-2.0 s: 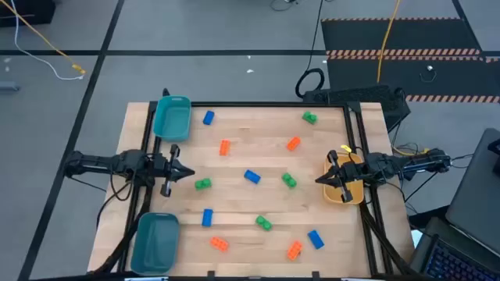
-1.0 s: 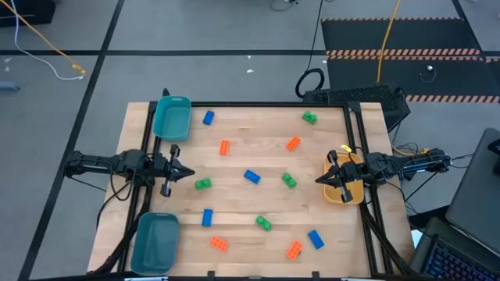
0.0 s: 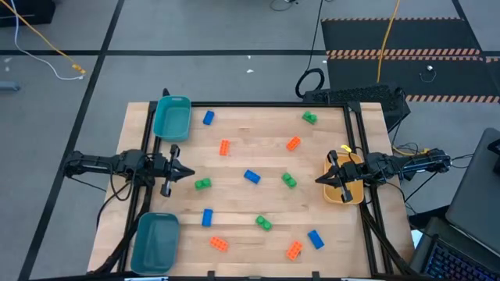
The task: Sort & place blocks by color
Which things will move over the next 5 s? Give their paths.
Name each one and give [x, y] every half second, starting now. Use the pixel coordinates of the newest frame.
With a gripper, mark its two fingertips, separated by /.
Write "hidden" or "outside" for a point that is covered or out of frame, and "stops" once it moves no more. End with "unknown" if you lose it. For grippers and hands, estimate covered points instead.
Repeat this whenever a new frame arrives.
robot's left gripper: [195, 173]/[194, 174] [194, 170]/[193, 171] [187, 150]/[187, 151] [194, 142]/[198, 152] [200, 147]/[205, 160] [206, 162]/[211, 174] [202, 173]/[204, 186] [201, 171]/[203, 184] [203, 176]/[206, 189] [203, 178]/[205, 189] [215, 177]/[216, 183]
robot's right gripper: [315, 183]/[315, 183] [316, 181]/[316, 181] [317, 169]/[317, 168] [315, 149]/[319, 138] [296, 137]/[301, 127] [292, 146]/[297, 136] [285, 154]/[289, 144] [276, 146]/[281, 136] stops

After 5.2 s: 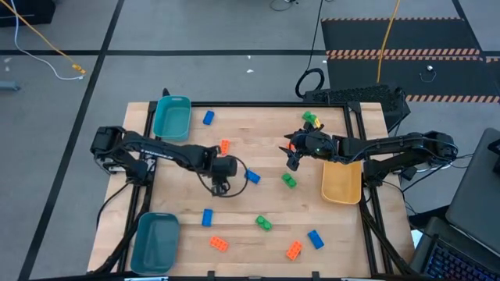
green block: hidden hidden hidden [264, 148] [266, 148] [268, 149] [268, 150] [271, 151] [288, 149] [315, 154] [329, 170]
robot's left gripper: [225, 169]/[226, 175] [233, 144]/[235, 151] [259, 149]/[259, 156] [268, 145]/[269, 153] [269, 147]/[270, 154] [270, 146]/[271, 154] [273, 147]/[273, 155] [272, 147]/[273, 155] [252, 131]/[255, 145] [248, 138]/[250, 152] [248, 143]/[251, 157]
robot's right gripper: [279, 146]/[284, 137] [280, 147]/[285, 138] [270, 150]/[272, 138] [269, 153]/[270, 141] [269, 153]/[271, 141] [269, 154]/[271, 142] [269, 154]/[271, 142] [271, 154]/[271, 147] [287, 148]/[289, 141] [317, 155]/[320, 150] [337, 173]/[340, 168]

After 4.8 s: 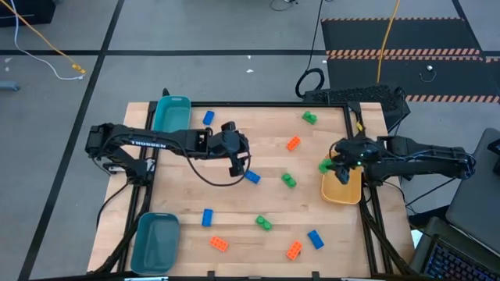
green block: [326, 165] [335, 178] [335, 188] stops
robot's left gripper: [248, 141]/[251, 155] [248, 144]/[251, 158] [249, 154]/[250, 168] [268, 163]/[268, 177] [280, 165]/[278, 178] [282, 161]/[280, 174] [259, 164]/[257, 177] [254, 168]/[252, 178] [255, 168]/[251, 181] [253, 170]/[250, 182] [251, 172]/[249, 183]
robot's right gripper: [328, 167]/[330, 163] [338, 179]/[341, 174] [327, 180]/[332, 168] [302, 179]/[300, 166] [297, 164]/[300, 150] [300, 156]/[303, 140] stops

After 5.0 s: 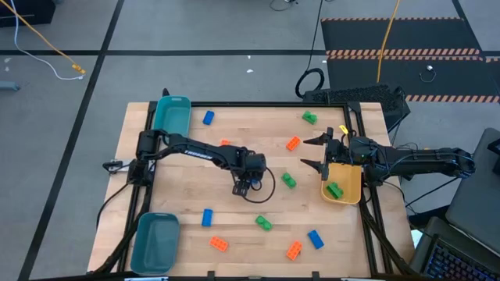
blue block: [252, 176] hidden hidden hidden hidden hidden [171, 117] [169, 118] [169, 118] hidden hidden
robot's left gripper: [251, 172]/[249, 183] [251, 172]/[249, 183] [251, 173]/[250, 179] [236, 140]/[237, 147] [202, 103]/[206, 108] [176, 99]/[181, 102] [166, 108]/[176, 115] [170, 107]/[181, 115] [200, 119]/[208, 127] [216, 134]/[225, 142] [220, 140]/[232, 145]
robot's right gripper: [301, 158]/[304, 142] [301, 158]/[304, 142] [301, 158]/[304, 142] [301, 158]/[304, 142] [301, 159]/[304, 142] [301, 159]/[304, 143] [301, 159]/[304, 143] [301, 159]/[304, 143] [301, 158]/[304, 142] [301, 157]/[304, 141] [302, 168]/[302, 152]

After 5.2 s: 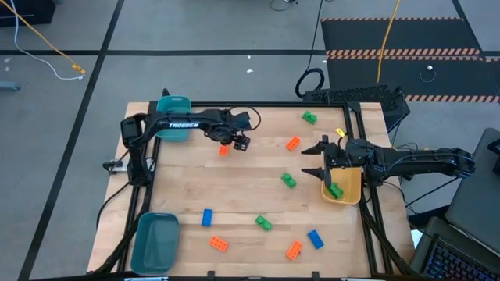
orange block: [224, 148] [224, 148] [226, 154] [227, 160] [221, 191] [200, 228] hidden hidden hidden hidden hidden
robot's left gripper: [224, 139]/[237, 144] [220, 141]/[232, 146] [221, 147]/[230, 152] [228, 158]/[232, 162] [227, 188]/[230, 193] [203, 224]/[207, 230] [167, 248]/[174, 252] [153, 244]/[161, 247] [147, 239]/[155, 242] [144, 235]/[164, 243] [188, 222]/[199, 230]
robot's right gripper: [302, 169]/[302, 153] [302, 169]/[302, 153] [302, 173]/[302, 157] [303, 175]/[302, 159] [303, 175]/[302, 159] [302, 174]/[301, 158] [303, 175]/[301, 160] [304, 181]/[301, 165] [305, 185]/[302, 169] stops

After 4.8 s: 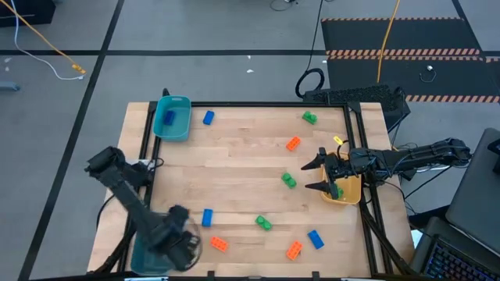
blue block: [207, 218] hidden [207, 218] hidden [207, 218] [207, 218] hidden hidden [220, 205] stops
robot's left gripper: [169, 229]/[183, 236] [197, 206]/[207, 211] [197, 203]/[205, 209] [199, 212]/[207, 218] [205, 214]/[213, 219] [207, 212]/[215, 217] [212, 210]/[214, 212] [217, 204]/[217, 204] [222, 194]/[222, 194] [217, 197]/[226, 206] [214, 197]/[224, 207]

